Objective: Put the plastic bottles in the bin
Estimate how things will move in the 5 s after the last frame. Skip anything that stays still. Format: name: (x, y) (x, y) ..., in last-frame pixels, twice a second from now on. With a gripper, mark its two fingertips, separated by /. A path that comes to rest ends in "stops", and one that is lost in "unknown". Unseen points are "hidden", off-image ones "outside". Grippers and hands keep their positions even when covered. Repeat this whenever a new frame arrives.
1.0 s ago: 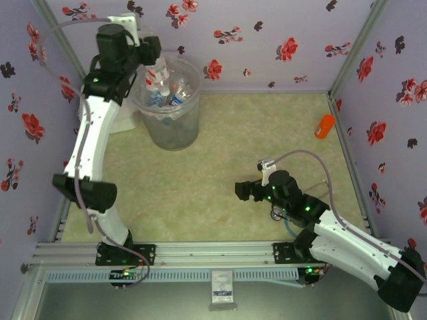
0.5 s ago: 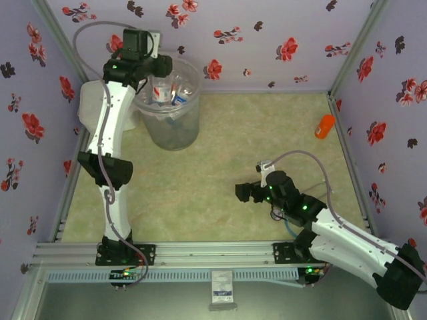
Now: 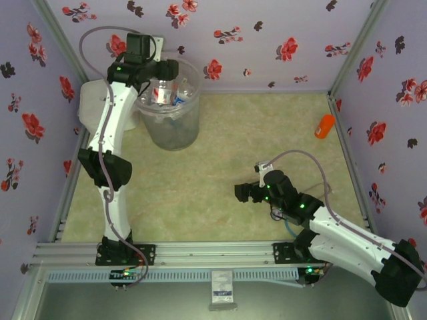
robot's left gripper: (157, 66)/(174, 68) (146, 59)/(166, 60) (161, 68)/(173, 68) (161, 64)/(172, 64) (154, 60)/(171, 59) (129, 81)/(158, 82) (104, 156)/(132, 150) (111, 160)/(136, 155) (114, 152)/(137, 148) stops
robot's right gripper: (238, 185)/(259, 179) (237, 185)/(258, 179) (237, 185)/(258, 179) (237, 185)/(258, 180) (237, 183)/(258, 177) (252, 166)/(277, 163) (281, 161)/(308, 164) (295, 154)/(319, 161) (291, 148)/(314, 154) stops

